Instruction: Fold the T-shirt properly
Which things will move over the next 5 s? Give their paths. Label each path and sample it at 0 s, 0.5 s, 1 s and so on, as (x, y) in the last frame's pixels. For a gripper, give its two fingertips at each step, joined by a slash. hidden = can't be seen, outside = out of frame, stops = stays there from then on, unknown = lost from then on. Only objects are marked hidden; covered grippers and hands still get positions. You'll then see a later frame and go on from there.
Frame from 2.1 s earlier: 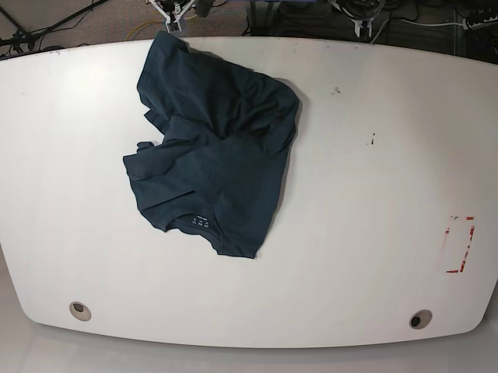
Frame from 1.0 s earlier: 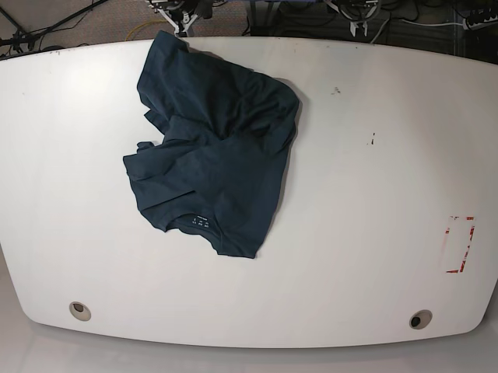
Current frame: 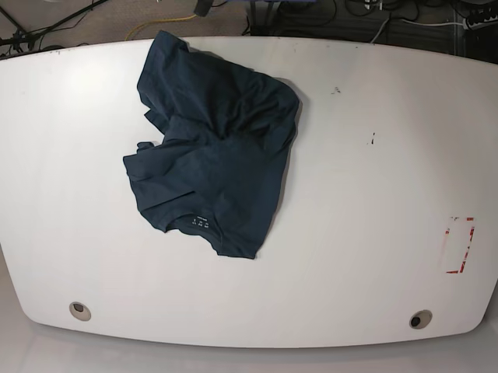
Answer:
dark blue T-shirt: (214, 147) (214, 147) (214, 147) (214, 147) (214, 147) (214, 147) (214, 147) (214, 147) (215, 147) (216, 150) (217, 156)
robot's left gripper: outside outside (413, 0)/outside (429, 32)/(406, 29) (408, 58)/(377, 53) (401, 66)/(368, 61) (385, 80)/(352, 74) (350, 84)/(316, 72) (327, 100)/(295, 87) (304, 105)/(274, 91) (275, 110)/(274, 110)
robot's right gripper: outside outside outside (158, 38)/(144, 39) (170, 104)/(156, 107) (158, 184)/(133, 192) (149, 218)/(127, 222) (157, 218)/(137, 219) (165, 215)/(164, 215) (160, 220)/(159, 220) (157, 223)/(156, 224)

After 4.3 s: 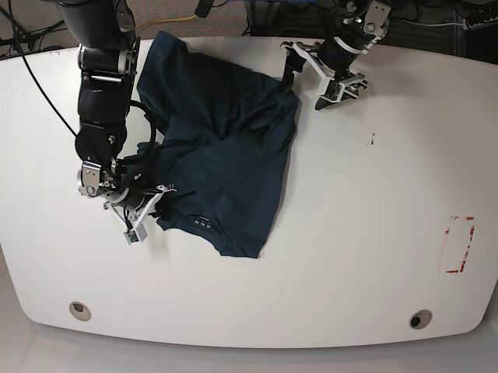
dark blue T-shirt: (215, 147) (217, 154) (219, 160) (233, 179) (257, 205) (280, 232) (295, 208) (290, 183) (280, 179) (274, 177) (274, 177)
robot's left gripper: (318, 107)/(288, 94) (279, 108)/(271, 103) (306, 135)/(305, 134) (366, 211)/(365, 210) (439, 314)/(438, 313) (416, 258)/(415, 257) (387, 158)/(386, 158) (381, 125)/(368, 115) (389, 129)/(371, 116) (416, 151)/(396, 141) (416, 150)/(396, 140)
robot's right gripper: (164, 215)/(163, 215) (159, 222)/(158, 222) (151, 241)/(150, 242) (149, 309)/(148, 310) outside (133, 348)/(132, 349) (130, 239)/(128, 239) (123, 189)/(121, 189) (144, 167)/(113, 173) (201, 128)/(173, 136) (222, 129)/(195, 137)

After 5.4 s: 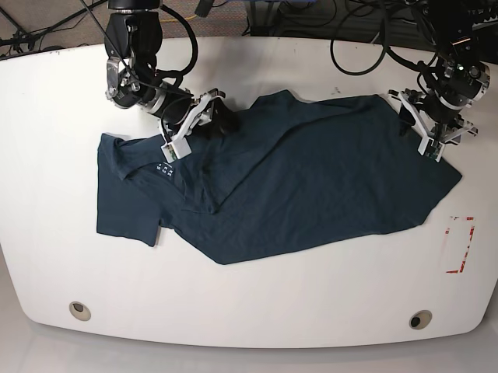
dark blue T-shirt: (274, 177) (274, 177) (272, 174) (261, 173) (258, 173) (258, 173) (258, 173) (256, 174) (240, 181) (230, 191) (240, 241)
robot's left gripper: (425, 149)/(404, 141) (446, 162)/(425, 156) (463, 175)/(445, 174) (479, 182)/(448, 185) (461, 179)/(430, 183) (446, 185)/(416, 188) (442, 183)/(416, 187) (416, 186)/(415, 186) (409, 204)/(408, 204) (365, 250)/(364, 249) (386, 305)/(384, 304)
robot's right gripper: (235, 134)/(220, 139) (229, 146)/(228, 146) (219, 138)/(218, 138) (200, 130)/(199, 131) (198, 126)/(198, 127) (199, 126)/(198, 126) (199, 126)/(198, 127) (193, 128)/(192, 128) (151, 147)/(151, 147) (125, 205)/(125, 205) (111, 287)/(110, 287)

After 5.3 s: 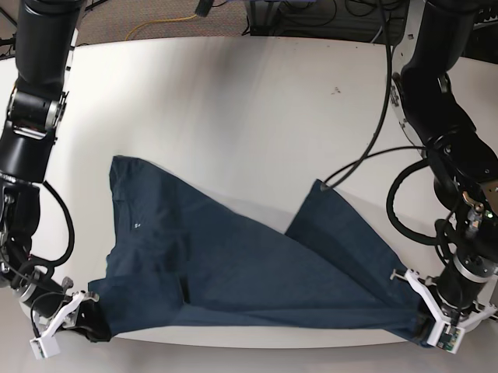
dark blue T-shirt: (245, 268) (301, 311) (294, 310) (237, 254) (240, 211) (247, 186) (256, 172) (255, 193) (255, 202) stops
robot's left gripper: (420, 341)/(418, 340) outside (448, 371)/(446, 370) (397, 255)/(395, 254) (384, 150)/(382, 149) (400, 86)/(399, 85) (417, 89)/(415, 89) (419, 128)/(418, 128) (418, 159)/(416, 159) (420, 170)/(417, 169) (442, 181)/(415, 177)
robot's right gripper: (104, 337)/(103, 337) outside (83, 368)/(83, 368) (88, 246)/(88, 246) (101, 183)/(101, 183) (110, 129)/(109, 129) (119, 122)/(118, 122) (117, 162)/(117, 162) (117, 195)/(117, 195) (126, 199)/(125, 199) (123, 205)/(97, 203)

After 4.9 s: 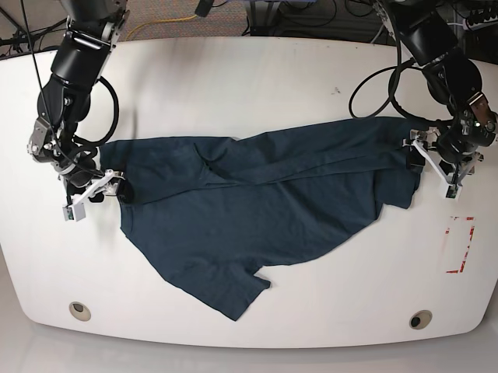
dark blue T-shirt: (252, 202) (252, 202) (252, 200) (251, 197) (252, 163) (261, 132) stops
robot's left gripper: (440, 177)/(413, 173) (445, 160)/(418, 155) (427, 151)/(402, 146) (415, 150)/(413, 149) (426, 120)/(424, 119) (441, 90)/(438, 89) (457, 94)/(436, 87) (477, 138)/(455, 134) (485, 151)/(463, 148) (485, 151)/(463, 148) (479, 149)/(454, 147)
robot's right gripper: (127, 205)/(102, 203) (114, 171)/(87, 173) (115, 161)/(90, 160) (110, 156)/(109, 156) (103, 118)/(102, 118) (112, 81)/(111, 81) (108, 83)/(82, 87) (112, 125)/(86, 130) (131, 183)/(108, 187) (166, 212)/(146, 214) (191, 214)/(175, 217)

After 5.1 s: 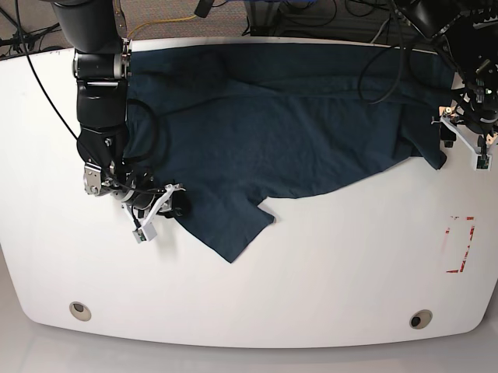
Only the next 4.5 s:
robot's left gripper: (480, 151)/(452, 149) (472, 167)/(444, 171) (453, 166)/(427, 171) (442, 181)/(440, 182) (452, 193)/(451, 193) (455, 191)/(448, 191) (462, 188)/(441, 189) (463, 186)/(441, 187) (486, 174)/(464, 182) (459, 180)/(438, 190)
robot's right gripper: (188, 214)/(179, 216) (197, 210)/(193, 211) (197, 210)/(193, 211) (197, 208)/(193, 209) (179, 227)/(175, 228) (175, 224)/(162, 229) (183, 222)/(160, 226) (217, 222)/(194, 227) (211, 218)/(211, 219) (212, 217)/(211, 218)

